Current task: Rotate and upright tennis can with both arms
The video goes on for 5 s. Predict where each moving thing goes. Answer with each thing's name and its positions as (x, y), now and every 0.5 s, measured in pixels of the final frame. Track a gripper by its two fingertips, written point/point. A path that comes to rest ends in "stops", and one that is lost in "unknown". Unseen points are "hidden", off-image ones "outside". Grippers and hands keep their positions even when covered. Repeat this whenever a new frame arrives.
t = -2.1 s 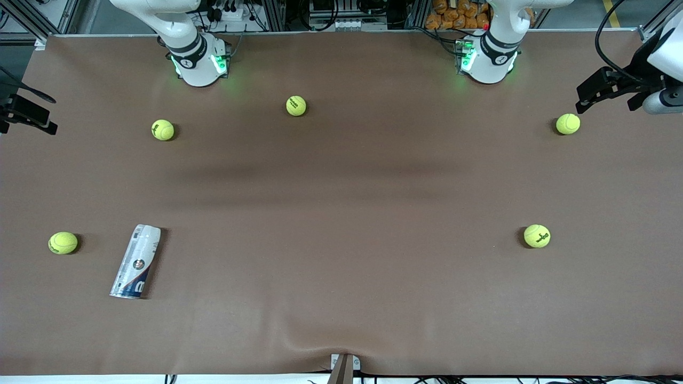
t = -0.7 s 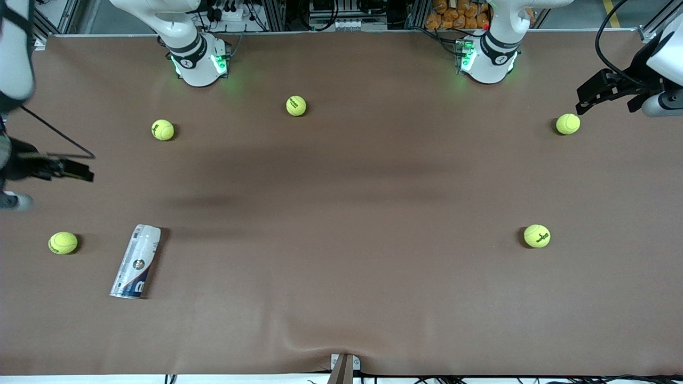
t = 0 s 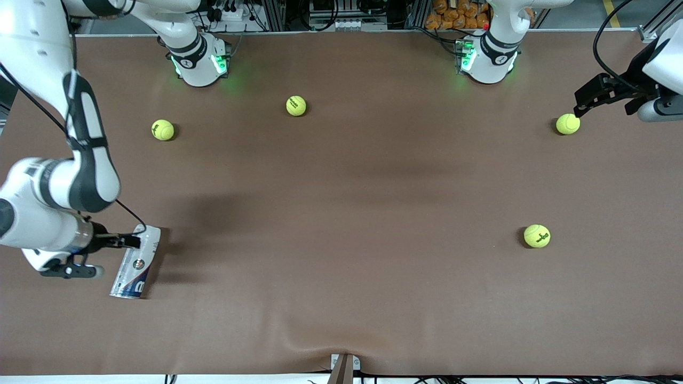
white and blue tennis ball can: (137, 261) (137, 261) (137, 261) (137, 265) (139, 275) (189, 278) (270, 250) (329, 211) (345, 201) (343, 212) (347, 221)
robot's left gripper: (577, 114)/(623, 112) (565, 124)/(611, 122) (557, 138)/(601, 137) (530, 167)/(567, 167) (506, 191)/(539, 190) (490, 210)/(518, 206) (494, 215)/(518, 210) (476, 225)/(491, 216) (463, 231)/(474, 219) (454, 233)/(460, 220) (442, 232)/(446, 221)
robot's right gripper: (105, 244)/(137, 245) (116, 258)/(146, 259) (122, 258)/(150, 260) (124, 261)/(148, 263) (116, 275)/(143, 273) (171, 288)/(199, 272) (260, 263)/(274, 237) (331, 218)/(335, 195) (339, 214)/(344, 193) (341, 225)/(343, 204) (343, 234)/(346, 212)

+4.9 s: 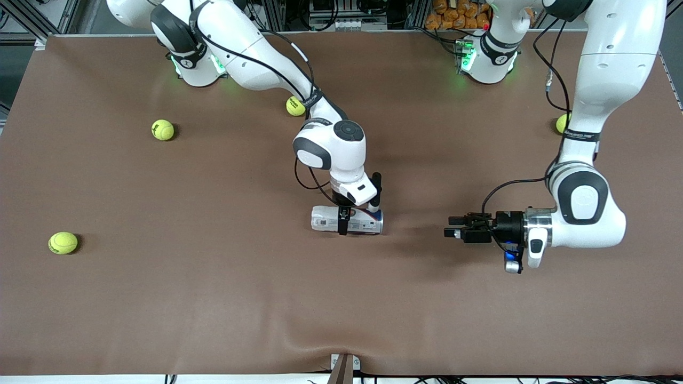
white and blue tennis ball can: (347, 220) (347, 227) (347, 228) (347, 228) (347, 228) (347, 228) (347, 228) (348, 229) (361, 227) (375, 226) (376, 211)
robot's left gripper: (444, 232)/(448, 221) (429, 232)/(430, 223) (415, 229)/(416, 225) (405, 228)/(405, 226) (391, 227)/(392, 227) (379, 226)/(381, 226) (374, 229)/(376, 230) (371, 232)/(372, 232) (384, 238)/(384, 239) (392, 232)/(393, 232) (382, 210)/(384, 210)
robot's right gripper: (342, 234)/(345, 212) (347, 235)/(350, 213) (349, 220)/(358, 196) (324, 221)/(342, 196) (247, 236)/(277, 217) (172, 231)/(205, 227) (93, 209)/(129, 210) (52, 175)/(93, 175) (41, 141)/(84, 140) (36, 133)/(79, 132) (19, 137)/(63, 139)

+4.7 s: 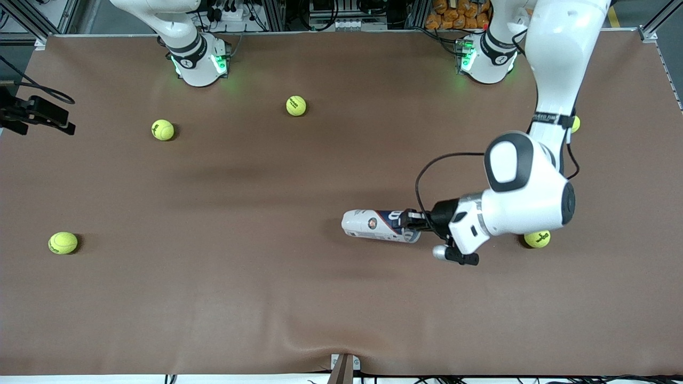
white and blue tennis ball can: (381, 225) (372, 202) (354, 184) (338, 176) stops
robot's left gripper: (392, 224)/(393, 224) (368, 197)/(370, 197) (340, 176)/(342, 177) (319, 166)/(320, 166) (317, 167)/(319, 167) (311, 170)/(321, 170) (293, 165)/(321, 167) (303, 146)/(339, 147) (360, 123)/(403, 120) (487, 115)/(537, 109) (566, 117)/(619, 115)
robot's right gripper: (30, 131)/(73, 131) (18, 138)/(63, 140) stops

